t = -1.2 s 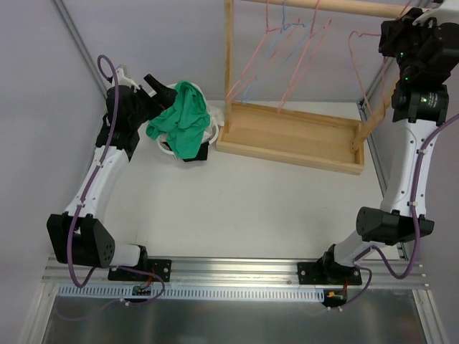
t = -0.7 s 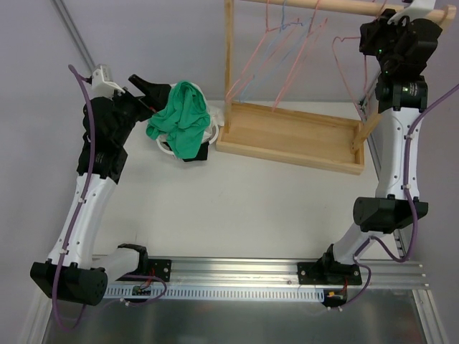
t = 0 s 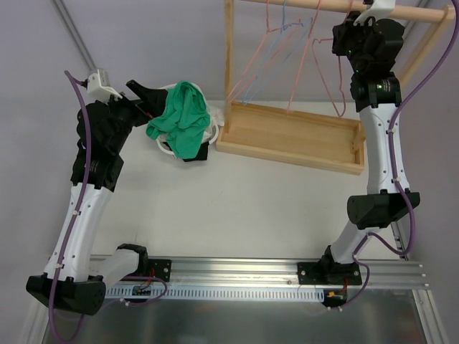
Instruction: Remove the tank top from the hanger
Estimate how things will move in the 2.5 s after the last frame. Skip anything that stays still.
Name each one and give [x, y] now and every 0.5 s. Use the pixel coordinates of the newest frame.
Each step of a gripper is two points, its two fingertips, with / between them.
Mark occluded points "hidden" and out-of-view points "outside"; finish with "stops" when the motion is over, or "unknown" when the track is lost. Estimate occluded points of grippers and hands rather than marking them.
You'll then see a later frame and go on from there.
robot's left gripper: [143, 99]/[165, 90] [139, 96]/[162, 87] [134, 97]/[158, 89] [134, 115]/[156, 107] [152, 144]/[169, 136] [153, 159]/[169, 153]
robot's right gripper: [336, 28]/[337, 28] [332, 31]/[343, 32] [346, 48]/[381, 52] [355, 107]/[386, 115] [347, 158]/[374, 170] [331, 180]/[356, 188]

